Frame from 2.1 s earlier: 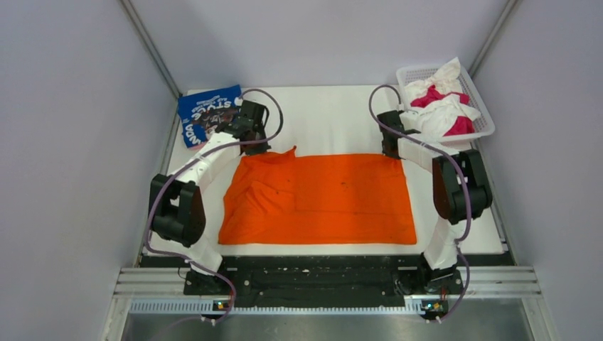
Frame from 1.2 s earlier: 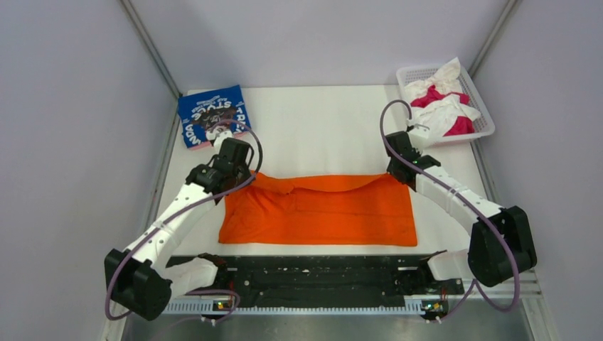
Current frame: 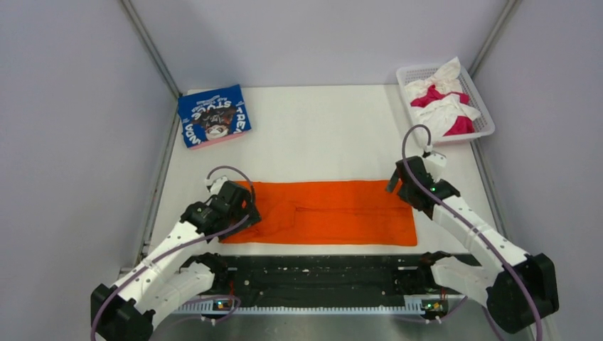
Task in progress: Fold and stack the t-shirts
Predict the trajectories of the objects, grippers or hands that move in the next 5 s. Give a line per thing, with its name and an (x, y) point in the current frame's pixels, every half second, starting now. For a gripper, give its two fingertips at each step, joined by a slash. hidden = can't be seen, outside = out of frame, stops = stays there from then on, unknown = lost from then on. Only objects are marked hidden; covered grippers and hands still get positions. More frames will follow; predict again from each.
orange t-shirt: (318, 213) (318, 213) (324, 201) (331, 167) (331, 165) (332, 165) (332, 165) (333, 165) (334, 171) (334, 160) (333, 149)
robot's left gripper: (234, 231)/(258, 219) (256, 207)/(280, 197) (271, 182)/(291, 168) (327, 112)/(336, 96) (324, 106)/(336, 92) (314, 127)/(336, 121) (283, 227)/(295, 223) (304, 230)/(304, 230) (305, 237)/(305, 237) (312, 204)/(312, 204) (304, 160)/(304, 160)
robot's right gripper: (395, 187)/(421, 199) (362, 180)/(384, 189) (347, 191)/(370, 198) (331, 218)/(353, 217) (342, 196)/(365, 195) (361, 212)/(384, 217) (363, 227)/(376, 230) (363, 228)/(365, 228) (361, 238)/(362, 238) (358, 209)/(358, 209) (362, 168)/(362, 169)

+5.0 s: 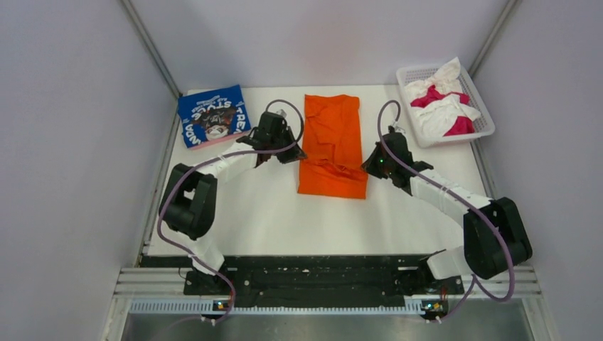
orange t-shirt: (333, 148) (333, 143) (333, 142) (333, 142) (333, 142) (332, 145) (326, 161) (322, 172) (322, 175) (324, 171) (324, 164)
robot's left gripper: (305, 156)/(305, 156) (306, 142)/(308, 141) (290, 145)/(309, 135) (290, 185)/(306, 177) (302, 181)/(305, 180) (304, 183)/(304, 183) (297, 191)/(297, 191) (283, 181)/(283, 181) (286, 166)/(286, 166) (289, 149)/(289, 149) (293, 134)/(293, 134)
robot's right gripper: (363, 166)/(363, 166) (363, 151)/(364, 151) (351, 132)/(371, 139) (360, 173)/(379, 183) (360, 181)/(370, 188) (358, 185)/(359, 185) (359, 188)/(359, 188) (352, 176)/(352, 176) (355, 170)/(355, 170) (356, 155)/(356, 155) (354, 141)/(354, 141)

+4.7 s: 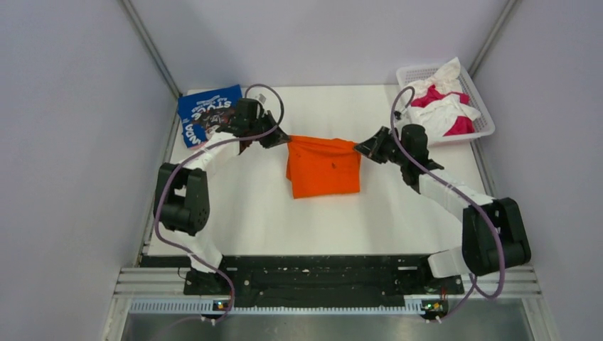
orange t-shirt: (324, 167) (324, 162) (324, 156) (324, 156) (331, 156) (321, 152) (274, 126) (255, 112) (239, 104) (229, 106) (227, 105)
robot's left gripper: (289, 139)/(289, 139) (296, 128)/(297, 128) (281, 135)/(299, 124) (285, 154)/(306, 147) (308, 151)/(312, 150) (299, 144)/(299, 144) (253, 113)/(253, 113) (232, 91)/(232, 91) (230, 81)/(230, 81) (209, 80)/(209, 80) (197, 94)/(197, 94)
robot's right gripper: (355, 147)/(355, 147) (355, 136)/(356, 137) (350, 133)/(367, 142) (340, 154)/(359, 161) (359, 153)/(381, 161) (369, 157)/(391, 166) (373, 156)/(395, 165) (372, 160)/(395, 169) stops

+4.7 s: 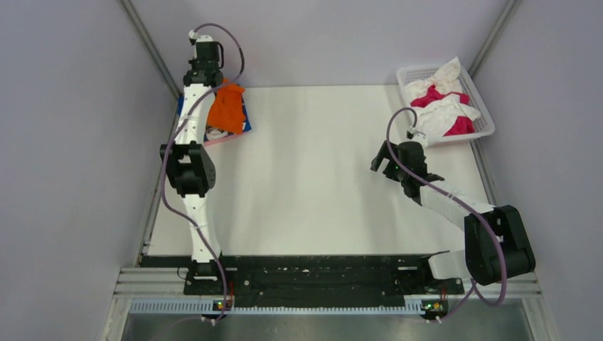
orange t-shirt: (224, 106) (230, 104) (236, 101) (242, 92) (238, 97) (226, 103) (220, 109) stops
robot's left gripper: (203, 84)/(203, 84) (198, 95)/(198, 95) (229, 76)/(229, 76) (232, 70)/(232, 70) (222, 77)/(222, 77) (200, 91)/(200, 91) (192, 105)/(192, 105) (178, 117)/(198, 105) (198, 111)/(221, 99) (248, 156)/(271, 147) unknown

